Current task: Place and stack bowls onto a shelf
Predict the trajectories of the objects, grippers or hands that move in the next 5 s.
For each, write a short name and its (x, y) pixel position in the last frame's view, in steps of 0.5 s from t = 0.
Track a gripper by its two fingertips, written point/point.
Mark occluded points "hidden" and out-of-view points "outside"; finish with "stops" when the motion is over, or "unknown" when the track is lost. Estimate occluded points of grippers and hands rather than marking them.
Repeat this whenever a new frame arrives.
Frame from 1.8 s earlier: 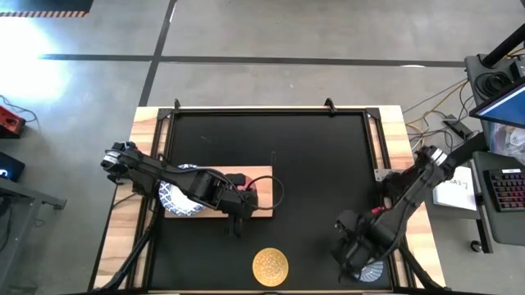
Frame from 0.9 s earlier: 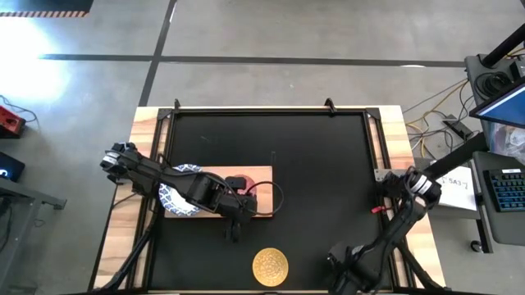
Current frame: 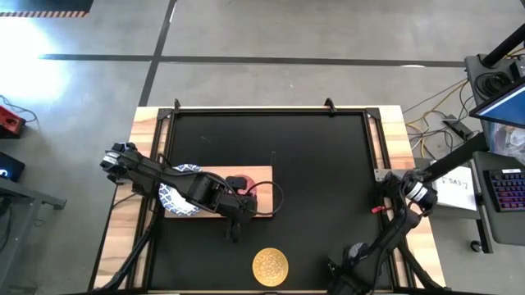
pink bowl with striped interior: (363, 260) (340, 254) (316, 249) (292, 243) (293, 237) (294, 233) (294, 234) (292, 231) (289, 225) (290, 211) (288, 215)
left gripper: (246, 197)/(244, 212) (254, 202)/(250, 217) (262, 206)/(255, 222) (270, 211)/(260, 227) (273, 212)/(263, 227) (275, 215)/(266, 229) (278, 219)/(269, 233) (278, 222)/(270, 234) (276, 224)/(272, 230) (275, 216)/(272, 219) (274, 216)/(272, 220)
right gripper: (351, 268)/(348, 265) (334, 258)/(332, 255) (318, 248)/(316, 245) (301, 238)/(299, 234) (305, 233)/(304, 228) (309, 229)/(307, 225) (310, 230)/(308, 226) (309, 227)/(307, 223) (306, 221)/(305, 217) (302, 208)/(294, 197) (301, 192)/(294, 175)

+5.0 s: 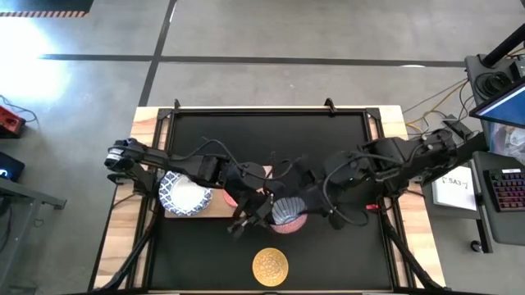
pink bowl with striped interior: (288, 215) (269, 190) (256, 183) (246, 187) (239, 191) stops
left gripper: (274, 216)/(272, 220) (258, 196)/(257, 200) (246, 191)/(245, 195) (236, 196)/(235, 199) (233, 198)/(229, 205) (239, 201)/(234, 212) (245, 208)/(239, 222) (250, 234)/(242, 248) (257, 252)/(248, 266) (261, 261)/(253, 274) (260, 263)/(254, 272)
right gripper: (301, 192)/(294, 175) (307, 183)/(304, 165) (309, 180)/(309, 161) (310, 181)/(309, 162) (310, 181)/(309, 162) (311, 182)/(310, 163) (312, 183)/(311, 164) (318, 186)/(315, 168) (329, 204)/(324, 188) (337, 223)/(330, 207) (337, 226)/(330, 210)

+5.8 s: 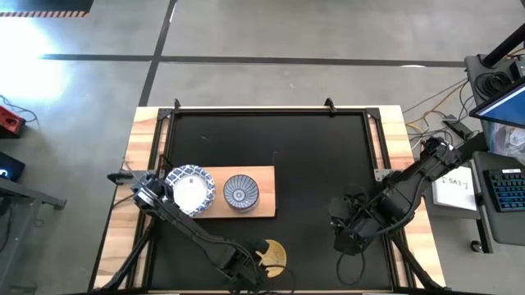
yellow patterned bowl: (268, 258) (265, 247) (261, 235) (258, 224) (241, 192) (238, 188) (240, 189) (242, 190) stops
left gripper: (258, 266)/(256, 270) (255, 256)/(253, 259) (252, 246)/(250, 249) (249, 235)/(247, 238) (234, 205)/(232, 208) (231, 201)/(229, 204) (233, 201)/(231, 204) (235, 199)/(232, 206) (233, 194)/(231, 207) (228, 190)/(228, 202) (208, 184)/(210, 193)
right gripper: (337, 231)/(330, 216) (337, 232)/(330, 216) (338, 232)/(330, 217) (338, 233)/(331, 217) (334, 230)/(328, 214) (332, 231)/(325, 214) (330, 232)/(323, 216) (329, 233)/(322, 216) (329, 224)/(325, 207) (330, 215)/(329, 197) (331, 209)/(325, 193)

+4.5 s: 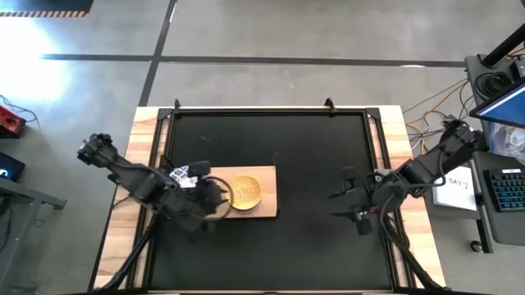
left gripper: (228, 190)/(228, 202) (208, 184)/(210, 193) (208, 184)/(210, 192) (208, 183)/(210, 191) (208, 179)/(210, 185) (208, 179)/(210, 185) (208, 182)/(210, 189) (208, 185)/(210, 193) (209, 187)/(210, 195) (211, 189)/(211, 196) (212, 183)/(213, 190)
right gripper: (330, 215)/(329, 197) (331, 209)/(325, 193) (323, 193)/(316, 178) (315, 171)/(318, 161) (324, 168)/(324, 155) (331, 165)/(332, 152) (333, 157)/(335, 146) (334, 149)/(338, 140) stops

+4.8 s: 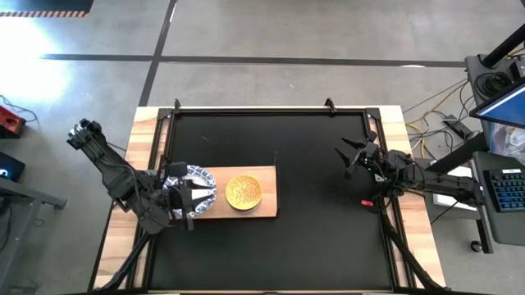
left gripper: (214, 188)/(214, 195) (210, 176)/(212, 184) (202, 160)/(204, 165) (195, 151)/(197, 156) (192, 146)/(193, 150) (189, 141)/(191, 145) (185, 136)/(187, 139) (181, 132)/(182, 136) stops

